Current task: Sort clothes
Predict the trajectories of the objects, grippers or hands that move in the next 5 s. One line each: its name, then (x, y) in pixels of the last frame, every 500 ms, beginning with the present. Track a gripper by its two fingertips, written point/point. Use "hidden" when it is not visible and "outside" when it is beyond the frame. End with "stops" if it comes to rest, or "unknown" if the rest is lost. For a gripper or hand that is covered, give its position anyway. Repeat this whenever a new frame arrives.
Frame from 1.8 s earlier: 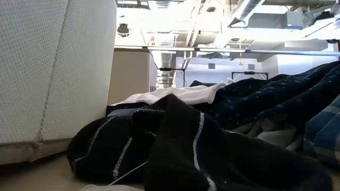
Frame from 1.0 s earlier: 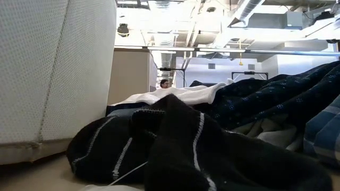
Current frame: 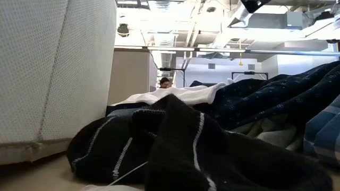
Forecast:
white sock: (167, 97) (167, 97) (167, 97) (167, 98) (167, 98) (167, 98) (165, 93) (159, 82) (165, 60) (179, 33) (192, 14)
robot's right gripper: outside outside/(224, 9) (184, 63)/(180, 69) (174, 91)/(173, 92) (175, 92)/(174, 92) (175, 91)/(174, 92) (174, 89)/(173, 90) (159, 60)/(159, 60) outside outside outside

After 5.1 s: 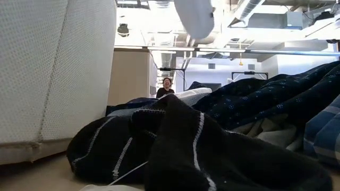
white sock: (194, 13) (201, 14) (190, 8) (176, 6) hidden hidden hidden hidden hidden hidden hidden
white sock: (195, 92) (195, 92) (195, 92) (195, 92) (195, 92) (195, 92) (195, 92) (195, 93) (192, 93) (185, 79) (178, 34)
navy patterned shirt: (244, 103) (244, 103) (244, 103) (244, 103) (244, 103) (244, 103) (244, 103) (244, 103) (244, 103) (241, 100) (226, 85)
robot's right gripper: outside outside outside outside outside outside outside (226, 24)/(215, 35) (205, 95)/(201, 94) (200, 61)/(200, 61) outside

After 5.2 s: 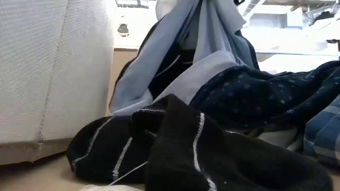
white sock: (175, 16) (176, 19) (181, 20) (182, 26) hidden hidden hidden hidden hidden hidden hidden
navy patterned shirt: (220, 79) (222, 76) (222, 78) (224, 85) (226, 89) stops
robot's right gripper: outside outside outside outside outside/(211, 7) (227, 14)/(217, 21) (248, 19)/(233, 28) (252, 25)/(239, 34) (256, 29)/(248, 35) (239, 74)/(237, 72) (235, 99)/(233, 98)

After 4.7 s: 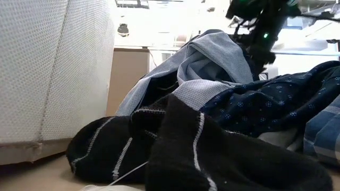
white sock: hidden hidden hidden hidden (219, 19) (224, 22) (227, 25) hidden hidden hidden hidden
robot's right gripper: (238, 89)/(236, 87) (235, 100)/(234, 99) (225, 48)/(225, 48) outside outside outside outside outside outside (248, 19)/(235, 30) (219, 44)/(209, 50)

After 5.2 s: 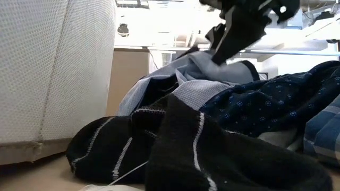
navy patterned shirt: (227, 94) (228, 98) (228, 98) (228, 93) (227, 78) (240, 59) (239, 57) (241, 56) (239, 56) (223, 52) (200, 47)
black sock with white stripes: (223, 154) (223, 154) (223, 154) (223, 154) (223, 154) (223, 154) (223, 154) (223, 154) (223, 154) (227, 154) (234, 154)
gray sock: (266, 133) (266, 133) (266, 133) (266, 133) (266, 133) (266, 133) (266, 133) (268, 134) (269, 134) (270, 130) (270, 126)
robot's right gripper: (215, 65)/(206, 69) (214, 91)/(206, 91) (214, 92)/(210, 92) (215, 94)/(215, 94) (208, 8)/(207, 8) outside outside outside outside outside outside

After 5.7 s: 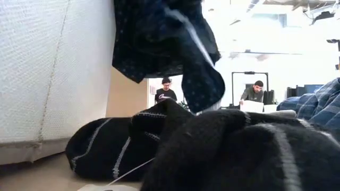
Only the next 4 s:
navy patterned shirt: (167, 40) (160, 38) (153, 36) (145, 34) (140, 37) (138, 48) (137, 53) stops
robot's left gripper: outside outside outside outside (128, 3)/(128, 3) (114, 57)/(114, 57) (111, 68)/(111, 68) (112, 64)/(112, 65) (113, 53)/(115, 53)
robot's right gripper: (153, 7)/(160, 12) outside outside outside outside (136, 42)/(136, 43) (148, 35)/(148, 42) (170, 26)/(165, 35) (162, 51)/(157, 50)

